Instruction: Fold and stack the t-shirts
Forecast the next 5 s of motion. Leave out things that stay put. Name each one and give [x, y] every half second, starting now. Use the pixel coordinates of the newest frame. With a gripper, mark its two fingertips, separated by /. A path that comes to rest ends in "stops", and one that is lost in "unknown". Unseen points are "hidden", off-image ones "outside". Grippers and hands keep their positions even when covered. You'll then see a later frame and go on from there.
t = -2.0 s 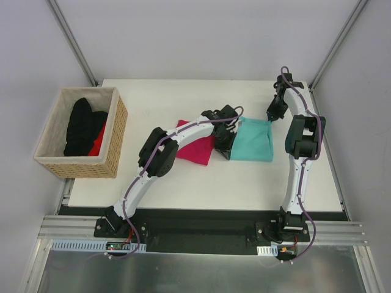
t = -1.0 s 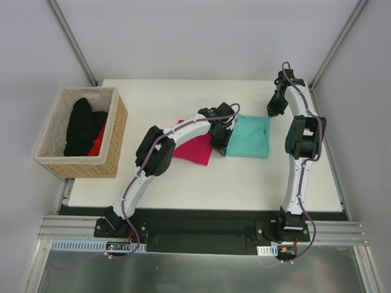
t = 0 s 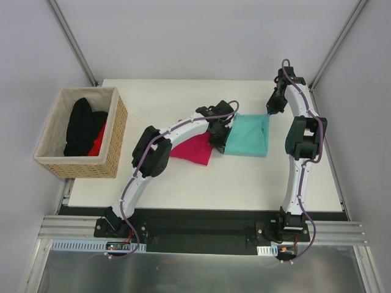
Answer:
teal folded t-shirt: [247, 135] [247, 134] [247, 132] [247, 130] [247, 128] [247, 127] [246, 125] [244, 125] stops
robot's left gripper: [223, 152]/[224, 152] [223, 149]/[224, 149] [223, 146]/[223, 146] [222, 144]/[222, 144] [222, 143]/[222, 143] [221, 142]/[222, 142] [220, 140]/[221, 140] [219, 138]/[220, 139] stops
robot's right gripper: [270, 114]/[270, 114] [269, 113]/[269, 113] [269, 109]/[269, 109] [268, 106]/[268, 106] [269, 104]/[269, 104] [269, 104]/[269, 104] [270, 100]/[270, 100] [268, 100]/[268, 100] [263, 100]/[263, 100] [264, 97]/[264, 97] [265, 95]/[265, 95]

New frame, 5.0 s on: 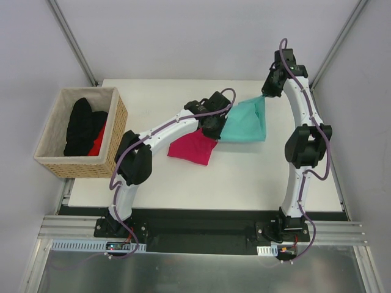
teal folded t-shirt: [243, 122] [241, 122] [238, 123] [234, 123] [229, 125] [223, 126] [217, 127] [210, 129] [204, 131] [201, 134] [198, 138]
robot's left gripper: [217, 139]/[218, 140] [216, 136]/[217, 137] [211, 139]/[212, 139] [206, 140]/[207, 140] [200, 142]/[201, 142] [192, 143]/[193, 144] [186, 144]/[187, 145] [180, 145]/[181, 145] [174, 146]/[175, 146] [169, 147]/[170, 147] [168, 147]/[169, 147]
robot's right gripper: [265, 95]/[265, 95] [264, 93]/[264, 94] [260, 97]/[260, 97] [256, 97]/[256, 97] [251, 98]/[251, 98] [248, 98]/[248, 98] [240, 100]/[240, 100] [232, 102]/[232, 102] [226, 105]/[226, 105] [220, 111]/[220, 111] [220, 118]/[220, 118]

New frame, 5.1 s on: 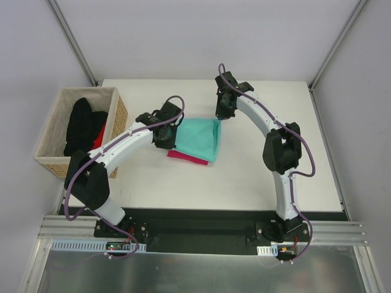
robot's left gripper: [169, 148]/[169, 148] [169, 150]/[170, 150] [162, 150]/[174, 152] [158, 152]/[175, 155] [151, 152]/[169, 155] [145, 151]/[164, 151] [141, 149]/[161, 149] [147, 140]/[167, 140] [159, 122]/[172, 123] [162, 121]/[174, 121] [164, 120]/[176, 120]
robot's right gripper: [220, 119]/[220, 119] [219, 121]/[220, 121] [216, 120]/[224, 121] [216, 117]/[226, 119] [216, 114]/[226, 116] [214, 112]/[222, 113] [194, 124]/[200, 124] [210, 115]/[218, 115] stops

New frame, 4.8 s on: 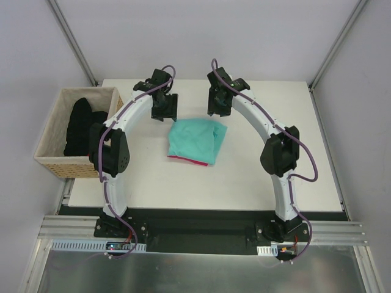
robot's left gripper: [164, 120]/[176, 120] [170, 122]/[179, 122] [172, 124]/[182, 125] [171, 125]/[181, 126] [169, 124]/[180, 125] [169, 124]/[180, 125] [174, 124]/[176, 124] [175, 124]/[175, 124] [174, 124]/[175, 124] [175, 117]/[175, 117] [175, 115]/[176, 115]
robot's right gripper: [212, 115]/[220, 116] [212, 119]/[220, 120] [212, 120]/[220, 121] [210, 117]/[218, 118] [208, 118]/[216, 119] [209, 121]/[216, 122] [211, 122]/[213, 122] [212, 122]/[212, 122] [213, 119]/[213, 119] [213, 117]/[213, 117] [215, 116]/[215, 116]

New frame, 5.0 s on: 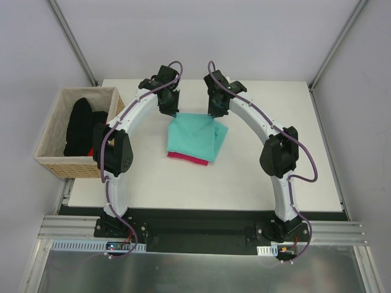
robot's left gripper: [175, 115]/[176, 115] [179, 117]/[180, 118] [182, 116]/[182, 116] [175, 119]/[189, 120] [167, 120]/[185, 121] [157, 119]/[177, 120] [148, 118]/[170, 118] [141, 123]/[164, 123] [140, 123]/[163, 122] [135, 123]/[159, 122] [155, 132]/[156, 132]
robot's right gripper: [214, 116]/[214, 116] [216, 118]/[216, 118] [218, 117]/[218, 117] [216, 117]/[222, 118] [217, 116]/[220, 116] [210, 120]/[211, 120] [204, 127]/[205, 127] [203, 132]/[204, 132] [204, 122]/[207, 122] [186, 135]/[186, 135] [202, 130]/[202, 130]

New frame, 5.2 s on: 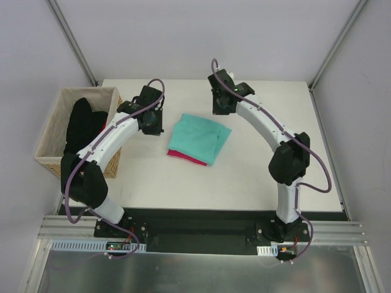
teal folded t-shirt: [199, 139] [199, 139] [199, 139] [199, 139] [201, 139] [204, 139] [214, 140] [220, 142] [226, 143] [231, 144] [232, 145]
magenta folded t-shirt: [195, 141] [195, 141] [195, 141] [195, 141] [196, 142] [200, 142] [209, 143] [214, 145] [220, 146] [224, 147] [225, 148]
robot's left gripper: [158, 133]/[159, 133] [150, 131]/[151, 131] [160, 133]/[161, 133] [169, 135]/[169, 135] [174, 138]/[175, 138] [180, 140]/[180, 140] [190, 140]/[191, 140] [197, 142]/[197, 142] [204, 144]/[205, 144] [208, 145]/[209, 145] [208, 147]/[210, 147]
robot's right gripper: [219, 113]/[219, 113] [241, 105]/[241, 105] [250, 98]/[250, 98] [255, 96]/[255, 96] [260, 97]/[260, 97] [262, 98]/[262, 98] [266, 101]/[266, 101] stops

